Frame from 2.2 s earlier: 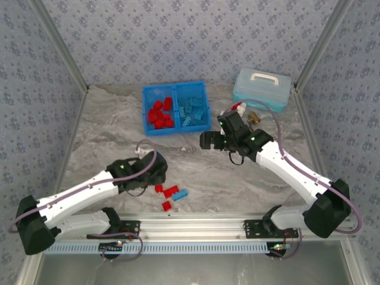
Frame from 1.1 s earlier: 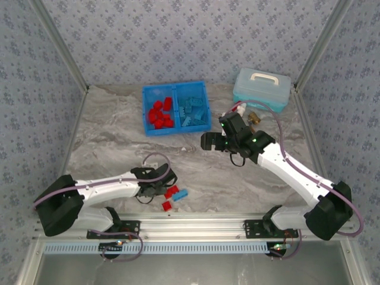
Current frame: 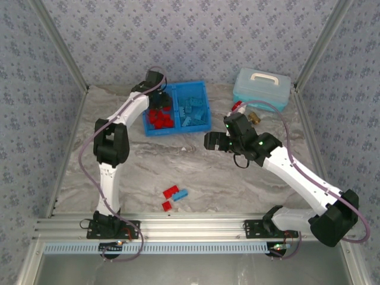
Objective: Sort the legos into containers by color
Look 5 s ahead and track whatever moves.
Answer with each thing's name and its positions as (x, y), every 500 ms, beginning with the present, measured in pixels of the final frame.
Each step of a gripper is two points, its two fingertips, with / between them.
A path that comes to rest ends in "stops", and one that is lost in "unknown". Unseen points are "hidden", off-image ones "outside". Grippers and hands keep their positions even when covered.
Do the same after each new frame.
small red lego brick: (166, 205) (166, 205) (166, 205) hidden hidden hidden hidden hidden (157, 105) stops
robot's left gripper: (160, 105)/(167, 103) (156, 110)/(166, 107) (160, 158)/(172, 161) (152, 200)/(171, 204) (158, 205)/(172, 207) (160, 205)/(169, 207) (154, 161)/(163, 160) (154, 99)/(161, 98) (157, 100)/(167, 99) (153, 102)/(165, 102) (159, 167)/(166, 180)

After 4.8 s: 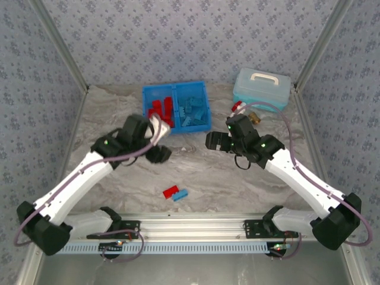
long red lego brick: (171, 192) (171, 192) (171, 191) (172, 190) (168, 146) (163, 103) (164, 107) (165, 110) stops
long blue lego brick: (180, 195) (180, 195) (180, 195) (180, 195) (180, 195) (180, 195) (180, 195) (180, 195) (180, 187) (182, 168) (183, 149)
robot's left gripper: (157, 142)/(169, 151) (157, 180)/(162, 196) (162, 187)/(166, 201) (163, 189)/(166, 195) (159, 152)/(163, 157) (156, 107)/(162, 109) (155, 99)/(164, 100) (149, 96)/(161, 98) (130, 137)/(149, 145) (126, 146)/(146, 154) (128, 143)/(147, 151)
robot's right gripper: (210, 140)/(232, 143) (212, 142)/(233, 145) (214, 142)/(235, 145) (215, 143)/(236, 146) (216, 143)/(237, 146) (217, 143)/(238, 146) (218, 144)/(239, 147) (204, 154)/(223, 143) (188, 202)/(183, 180) (183, 199)/(180, 192) (179, 180)/(179, 175)

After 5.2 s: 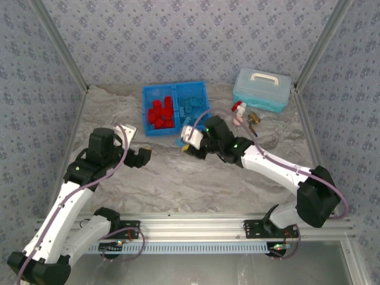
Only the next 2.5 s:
long blue lego brick: (183, 141) hidden hidden hidden hidden (197, 107)
robot's left gripper: (129, 142)/(149, 150) (130, 141)/(150, 149) (133, 143)/(152, 150) (129, 149)/(149, 151) (108, 148)/(131, 146) (108, 146)/(129, 145)
robot's right gripper: (183, 148)/(185, 143) (194, 100)/(198, 99) (193, 108)/(197, 109) (190, 100)/(199, 100) (247, 116)/(269, 120) (256, 136)/(277, 139)

